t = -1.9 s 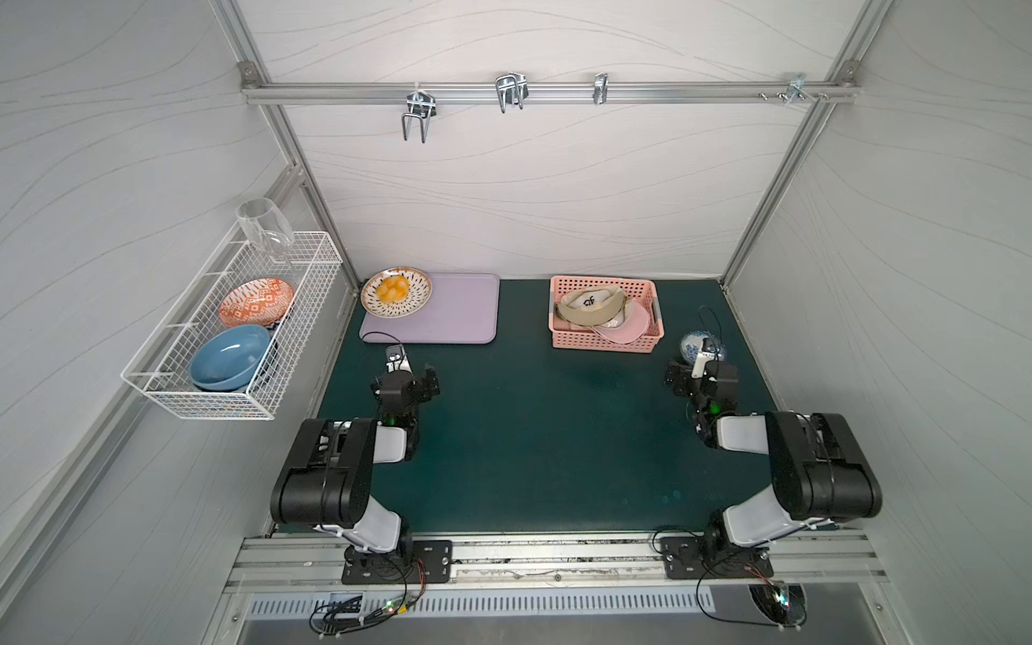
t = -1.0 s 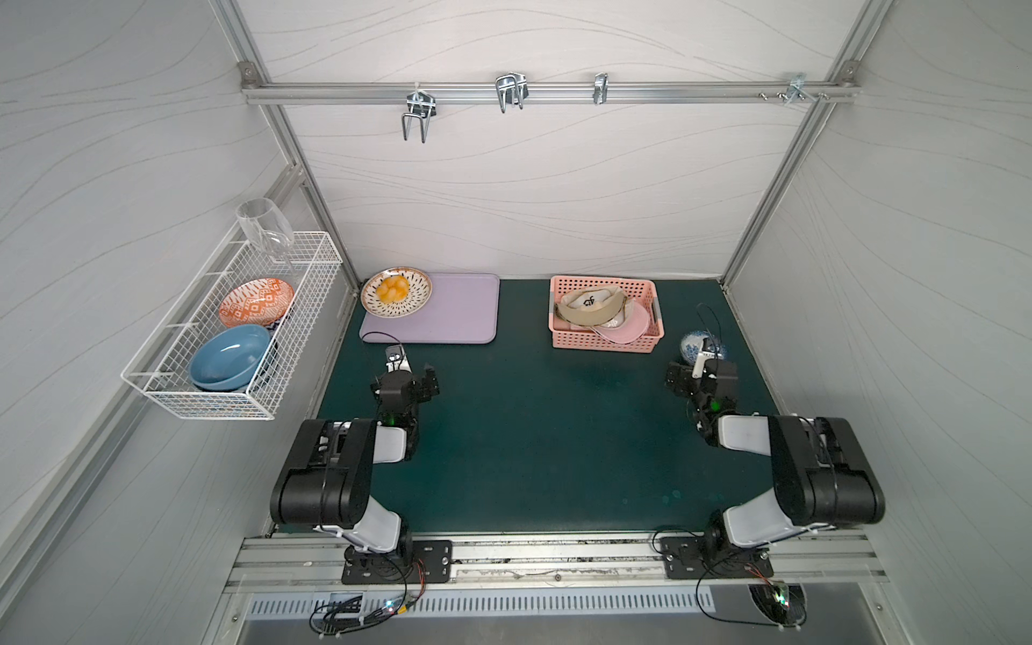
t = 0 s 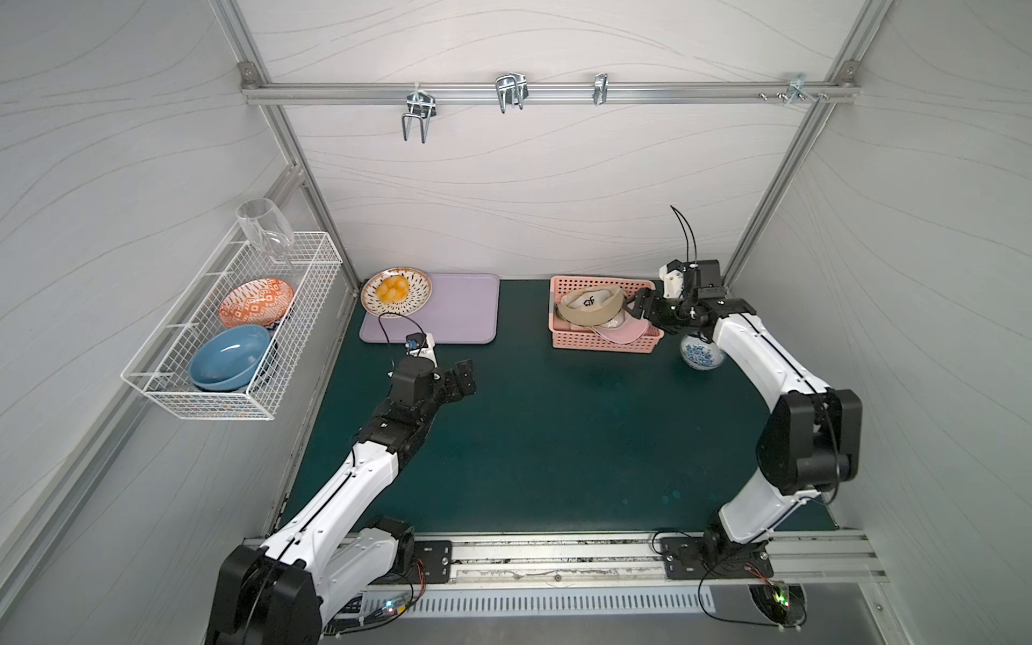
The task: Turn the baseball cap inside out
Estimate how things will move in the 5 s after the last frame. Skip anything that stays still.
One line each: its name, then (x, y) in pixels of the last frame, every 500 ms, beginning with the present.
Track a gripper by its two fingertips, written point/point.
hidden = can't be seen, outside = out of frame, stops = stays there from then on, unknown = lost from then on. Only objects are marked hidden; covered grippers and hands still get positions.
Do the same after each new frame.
beige baseball cap: (592, 305) (590, 305) (589, 306) (584, 292) (574, 293) (568, 299) (577, 310) (560, 336) (544, 380) (535, 408) (533, 410)
robot's left gripper: (433, 371)/(471, 362) (450, 373)/(485, 368) (463, 373)/(498, 373) (522, 324)/(556, 350) (552, 310)/(573, 346) (570, 307)/(581, 333) (574, 320)/(576, 324) (549, 318)/(552, 321) (518, 379)/(521, 380) (515, 388)/(518, 389) (516, 391)/(519, 392)
robot's right gripper: (624, 305)/(648, 316) (612, 300)/(627, 310) (609, 308)/(611, 309) (610, 288)/(612, 289) (601, 290)/(603, 291) (587, 296)/(588, 298) (585, 303)/(589, 306) (602, 311)/(620, 312) (553, 380)/(567, 374) (544, 407)/(557, 405) (546, 408)/(564, 407)

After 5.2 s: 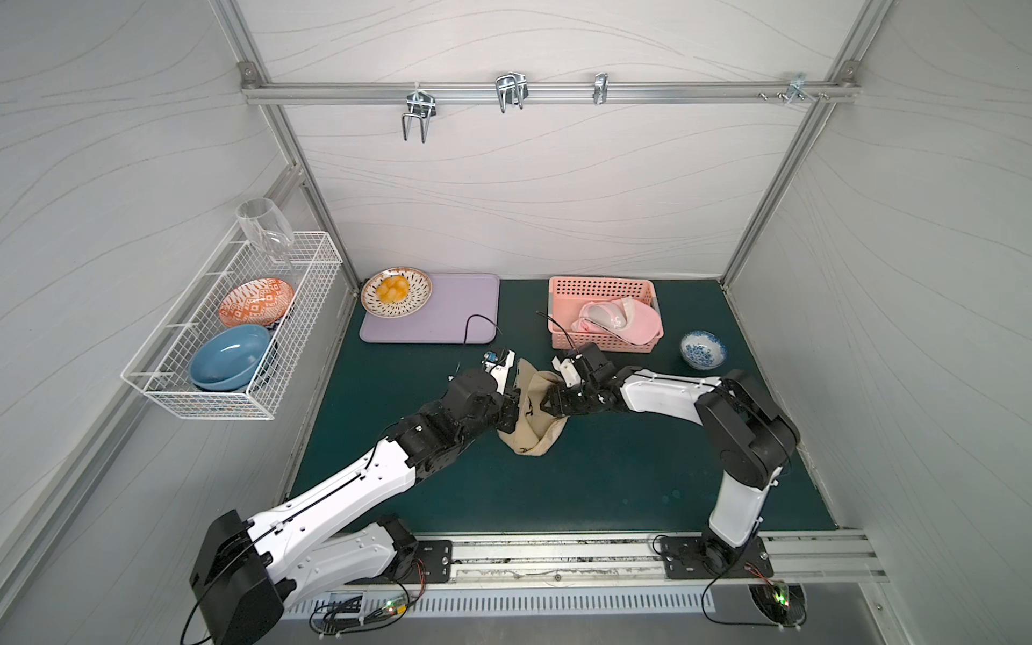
robot's left gripper: (517, 391)/(520, 392) (508, 393)/(511, 394) (486, 380)/(488, 379) (490, 379)/(492, 378) (495, 386)/(497, 385) (496, 395)/(499, 394) stops
robot's right gripper: (541, 407)/(558, 407) (545, 410)/(546, 410) (562, 381)/(563, 381) (575, 384)/(575, 384) (558, 401)/(571, 396) (569, 401)/(590, 392) (536, 421)/(551, 412) (542, 437)/(559, 426) (541, 424)/(547, 421) (550, 419)/(552, 418) (542, 419)/(555, 412)

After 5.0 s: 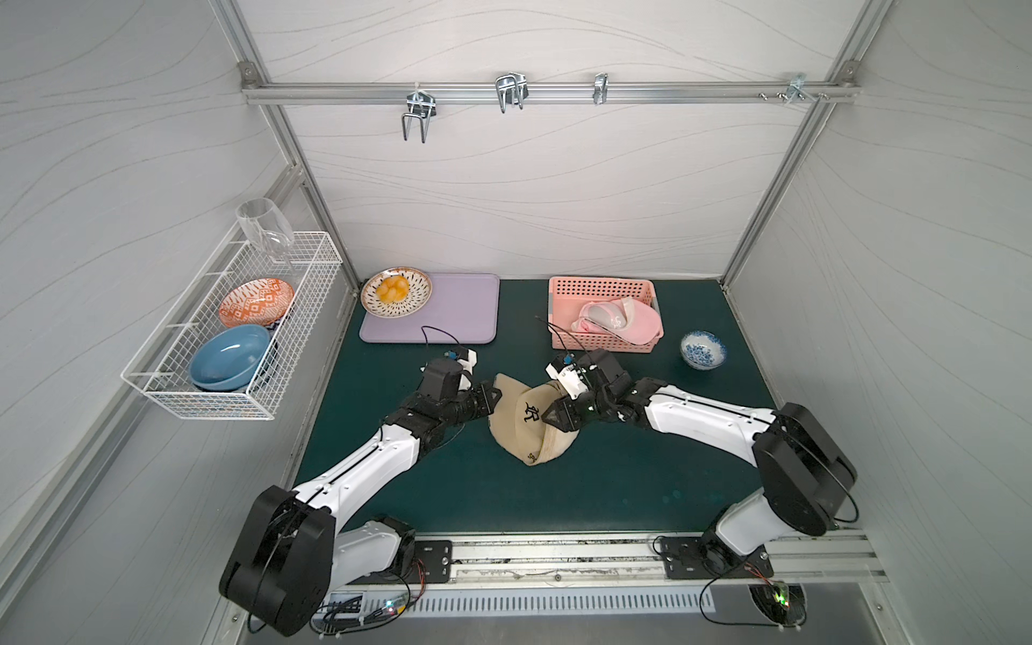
beige baseball cap: (532, 419) (532, 414) (528, 411) (528, 402) (529, 397) (526, 397) (503, 404) (502, 406) (501, 404) (501, 401) (500, 390)
robot's left gripper: (499, 394)/(501, 393) (499, 389)/(502, 388) (495, 387)/(498, 386) (488, 380)/(490, 379) (473, 375)/(475, 373) (461, 397)/(461, 394) (450, 392)/(452, 389) (448, 385)/(449, 381) (454, 386)/(456, 383) (457, 385)/(459, 382) (444, 390)/(445, 386)
robot's right gripper: (542, 419)/(555, 412) (540, 415)/(560, 403) (546, 426)/(569, 417) (575, 427)/(577, 427) (578, 393)/(579, 393) (589, 380)/(589, 380) (590, 396)/(607, 388) (557, 439)/(562, 408) (540, 447)/(537, 414) (528, 429)/(527, 424) (538, 381)/(540, 379)

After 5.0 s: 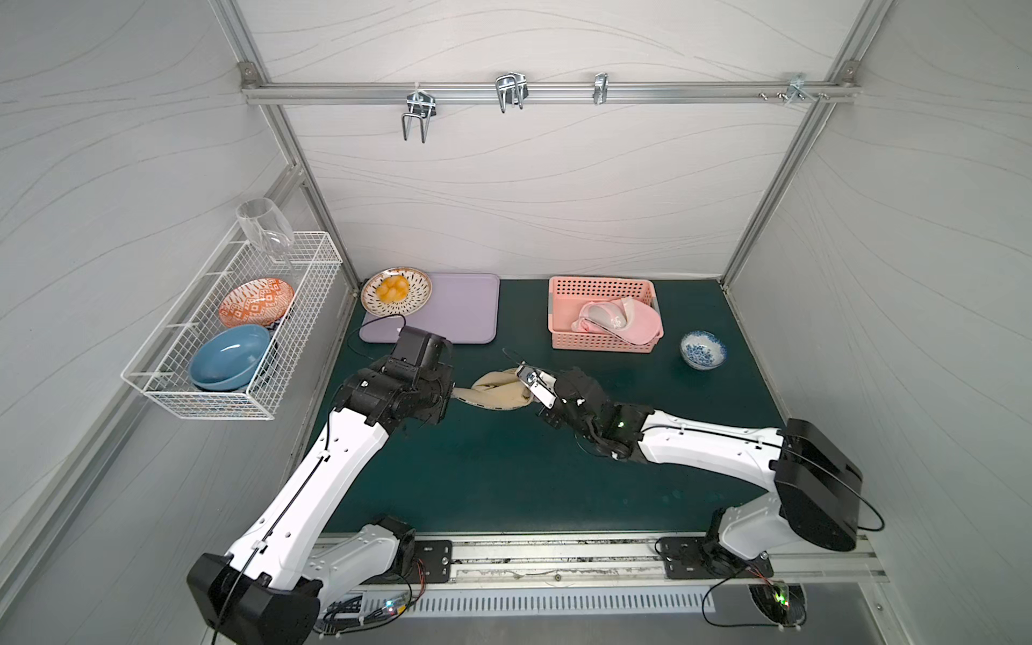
beige baseball cap: (500, 390) (501, 390) (481, 402) (484, 405) (482, 401) (488, 392) (489, 401) (506, 407) (543, 398) (543, 403) (542, 390)
robot's left gripper: (444, 390)/(445, 386) (437, 393)/(437, 389) (425, 396)/(425, 393) (432, 395)/(434, 392) (428, 389)/(429, 385) (437, 386)/(438, 383) (440, 386)/(441, 383) (440, 358)/(473, 332) (488, 339)/(512, 356) (512, 358)/(526, 377) (524, 366)/(525, 367)
robot's right gripper: (538, 381)/(540, 379) (553, 380)/(561, 376) (554, 405)/(579, 382) (511, 433)/(527, 396) (495, 437)/(507, 397) (498, 436)/(510, 396) (506, 402)/(506, 400) (546, 382)/(548, 379) (576, 397)/(577, 394) (575, 401)/(576, 398) (574, 402)/(586, 384)

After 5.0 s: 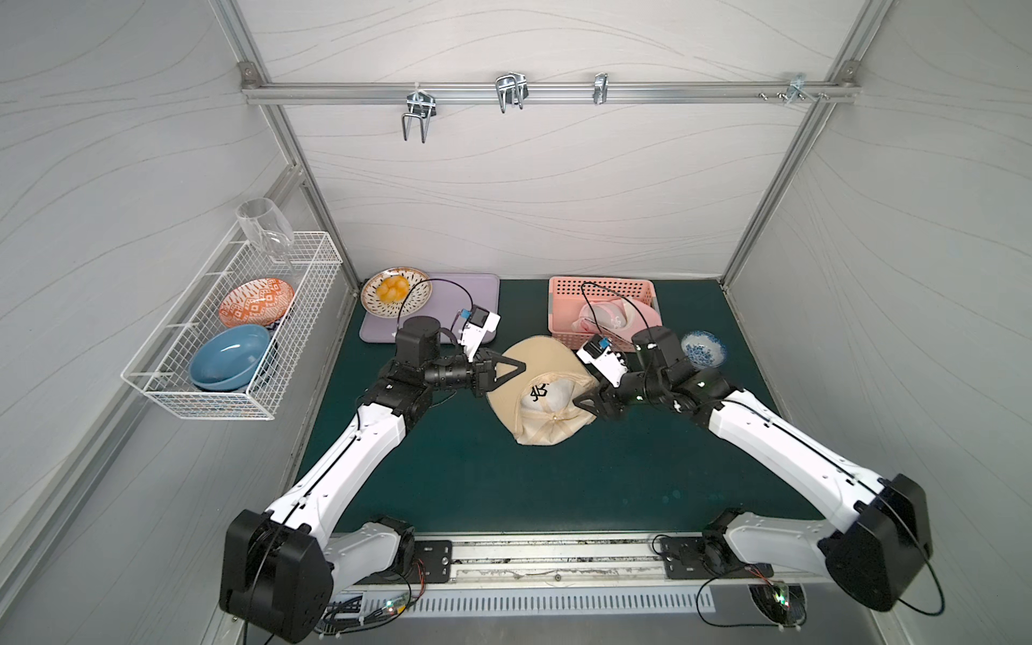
beige baseball cap: (542, 390) (542, 398) (532, 406) (528, 408) (517, 398) (504, 385) (496, 378) (495, 376) (497, 376) (509, 377) (524, 379)
robot's left gripper: (524, 366)/(525, 367) (522, 373)/(523, 372) (511, 384)/(513, 383) (509, 384)/(511, 383) (495, 375)/(497, 374) (461, 357)/(462, 354) (450, 368)/(450, 365) (449, 369)/(449, 366) (447, 369)/(447, 366) (465, 349)/(466, 347) (508, 339)/(510, 338)
robot's right gripper: (574, 402)/(586, 384) (598, 395)/(616, 380) (549, 415)/(550, 414) (522, 417)/(523, 416) (536, 423)/(549, 411) (540, 419)/(558, 398) (518, 401)/(543, 381) (517, 376)/(544, 364) (532, 389)/(539, 383) (535, 433)/(536, 430) (535, 466)/(535, 464)

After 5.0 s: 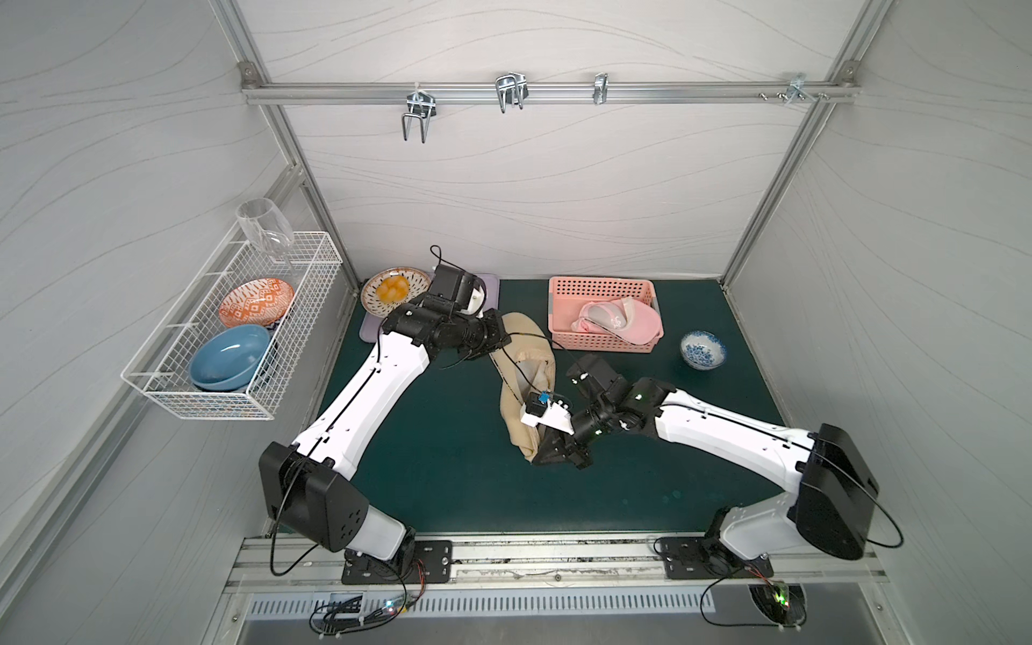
beige baseball cap: (524, 381) (522, 355) (536, 355) (552, 365) (560, 364) (567, 356) (574, 349) (573, 349) (572, 355) (565, 354) (547, 352)
robot's left gripper: (506, 339)/(508, 338) (505, 317)/(507, 317) (525, 323)/(527, 324) (539, 334)/(540, 335) (540, 332)/(542, 334) (545, 333)/(547, 335) (561, 326)/(563, 327) (550, 322)/(552, 322) (554, 331)/(556, 332) (545, 333)/(547, 334) (530, 328)/(532, 330)
robot's right gripper: (535, 465)/(534, 463) (555, 460)/(560, 440) (571, 397)/(589, 384) (589, 375)/(600, 368) (599, 376)/(604, 374) (592, 387)/(601, 381) (564, 385)/(565, 385) (577, 375)/(589, 370) (582, 358)/(592, 353) (592, 361)/(611, 358) (584, 356)/(604, 347)

